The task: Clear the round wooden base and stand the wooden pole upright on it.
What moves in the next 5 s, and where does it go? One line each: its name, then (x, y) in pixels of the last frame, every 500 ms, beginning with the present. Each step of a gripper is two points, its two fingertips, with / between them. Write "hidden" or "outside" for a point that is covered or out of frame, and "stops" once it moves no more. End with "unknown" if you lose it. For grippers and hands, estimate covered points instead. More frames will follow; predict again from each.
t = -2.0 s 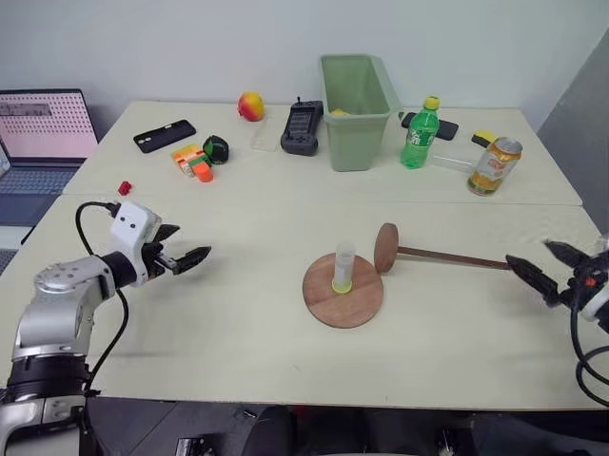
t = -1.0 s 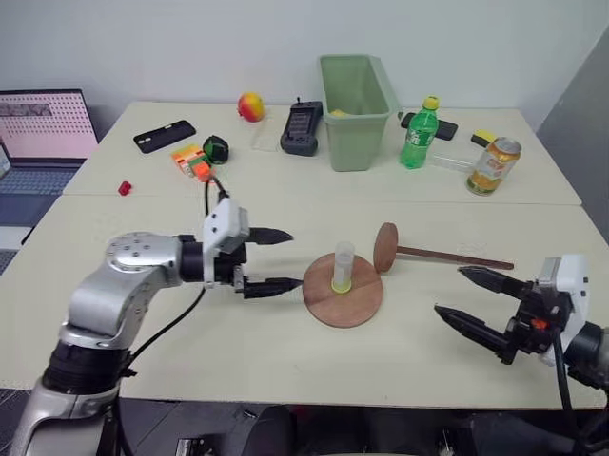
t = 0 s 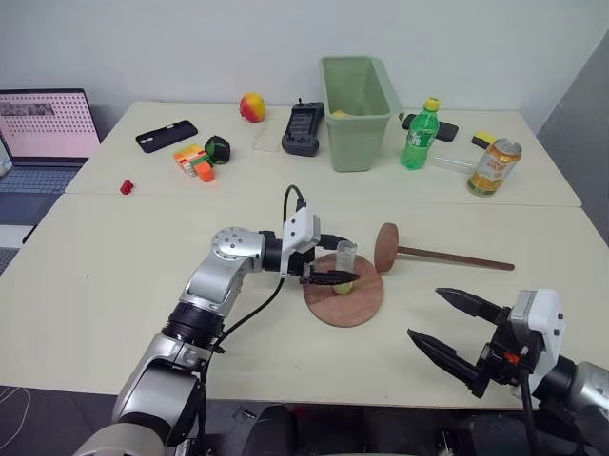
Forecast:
clear plastic tube with yellow-green cap: (344, 269) (337, 259) (245, 178) (236, 180) (235, 180) (234, 180) hidden (234, 180) stops
left gripper: (354, 243)/(361, 276) (348, 245)/(352, 262) (240, 164)/(254, 167) (229, 168)/(245, 170) (221, 170)/(253, 180) (207, 198)/(238, 212) (307, 223)/(314, 271) (324, 238)/(327, 291) (328, 235)/(333, 288) (331, 232)/(338, 286) (335, 228)/(344, 284)
right gripper: (435, 290)/(407, 330) (426, 275)/(399, 317) (405, 239)/(378, 279) (404, 238)/(376, 276) (406, 239)/(378, 276) (415, 258)/(387, 293) (460, 228)/(451, 274) (426, 230)/(427, 270) (423, 237)/(426, 268) (424, 242)/(426, 263) (424, 247)/(425, 258)

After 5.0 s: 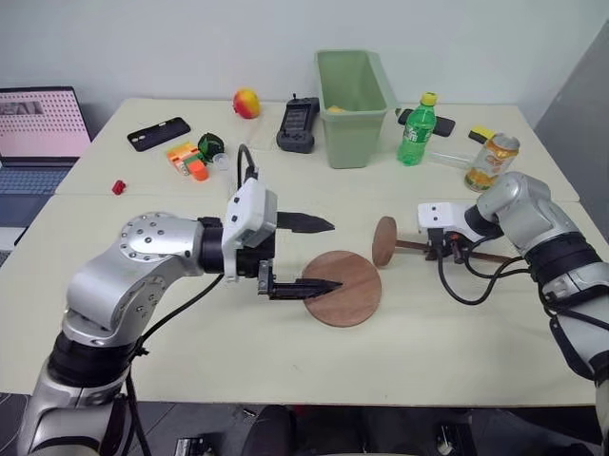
wooden pole with round top: (418, 247) (365, 150) (346, 161) (347, 184) (354, 194) (348, 196) (351, 208) stops
left gripper: (335, 228)/(344, 284) (282, 263)/(309, 312) (261, 281)/(294, 329) (251, 285)/(284, 332) (248, 288)/(282, 333) (250, 284)/(283, 330) (250, 283)/(283, 329) (250, 282)/(283, 327) stops
right gripper: (424, 247)/(425, 258) (340, 186)/(338, 195) (317, 196)/(314, 205) (321, 212)/(318, 221) (330, 220)/(326, 230) (326, 221)/(323, 231) (328, 229)/(324, 238) (327, 234)/(324, 243) stops

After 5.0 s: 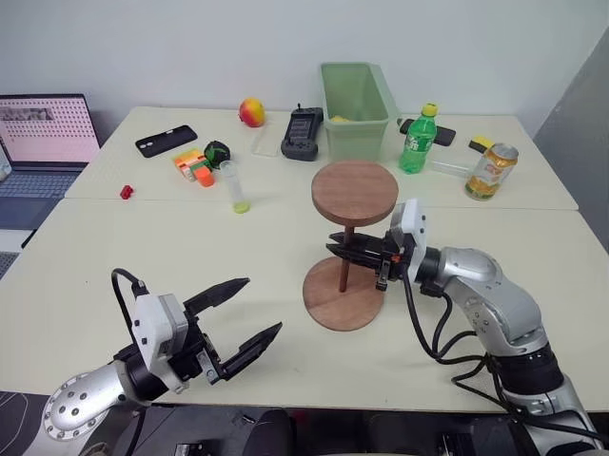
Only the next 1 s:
right gripper: (329, 236)/(325, 245) (329, 254)/(322, 275) (346, 241)/(332, 277)

